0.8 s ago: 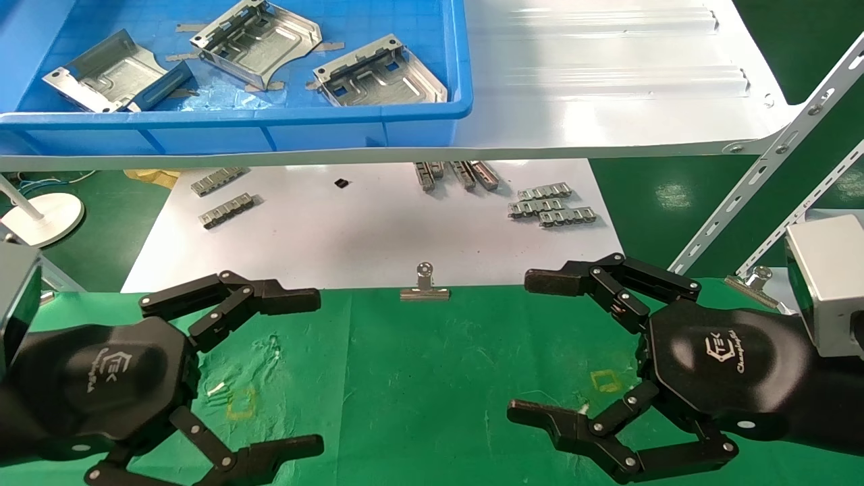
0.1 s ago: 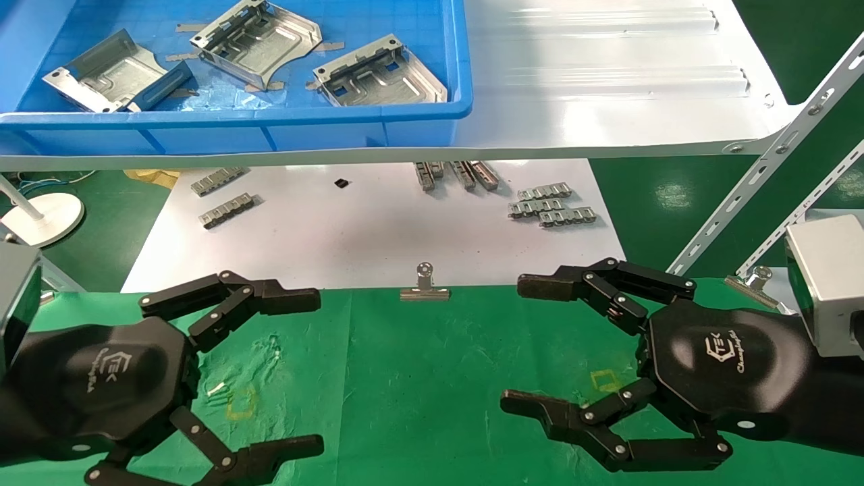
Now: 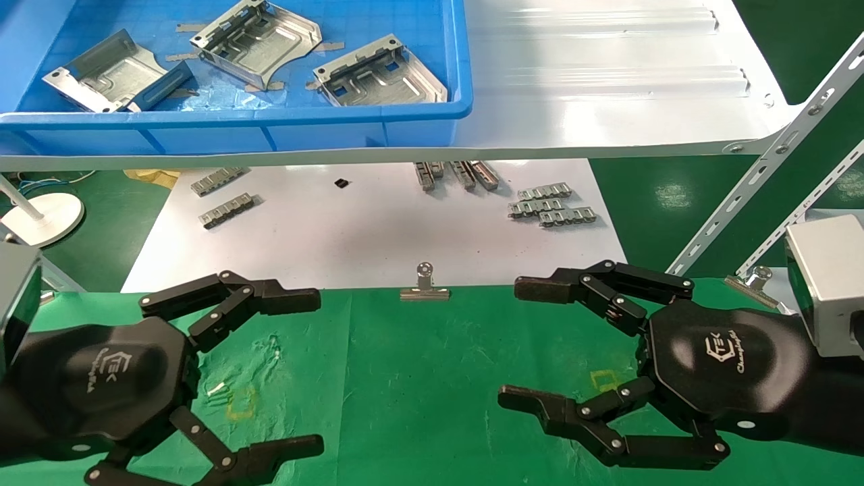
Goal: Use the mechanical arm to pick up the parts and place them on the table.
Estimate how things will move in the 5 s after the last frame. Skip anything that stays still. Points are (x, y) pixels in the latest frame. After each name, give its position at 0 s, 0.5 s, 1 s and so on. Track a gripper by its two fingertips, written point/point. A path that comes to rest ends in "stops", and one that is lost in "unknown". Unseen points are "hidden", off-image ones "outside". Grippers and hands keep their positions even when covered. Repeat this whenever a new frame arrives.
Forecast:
stamped metal bracket: (257, 42) (257, 42) (257, 42) (257, 42) (257, 42) (257, 42) (263, 27) (285, 38) (305, 129) (259, 275) (223, 393)
robot's left gripper: (337, 432)/(332, 312) (335, 420)/(330, 300) (304, 104)/(267, 29) outside (261, 30)/(211, 3) (261, 35)/(225, 13) (255, 16)/(240, 7) outside (283, 106)/(279, 94) (226, 306)/(226, 295) (246, 362)/(248, 352)
robot's right gripper: (579, 375)/(579, 289) (567, 351)/(568, 304) (563, 332)/(564, 321) (563, 329)/(563, 324) (563, 330)/(563, 323) (564, 342)/(565, 312) (574, 367)/(575, 293) (585, 383)/(584, 284) stops

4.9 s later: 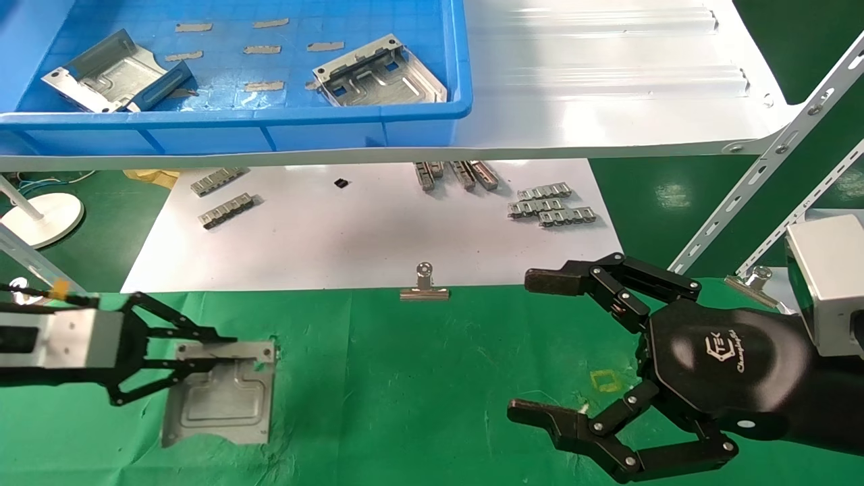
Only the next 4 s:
stamped metal bracket: (221, 392) (230, 397) (239, 402) stops
robot's left gripper: (244, 357)/(245, 347) (243, 349)/(244, 333) (242, 293)/(232, 258) (250, 302)/(234, 247) (280, 311)/(264, 246) (305, 329)/(291, 254) (324, 371)/(314, 278) (338, 440)/(334, 317) (338, 441)/(334, 317)

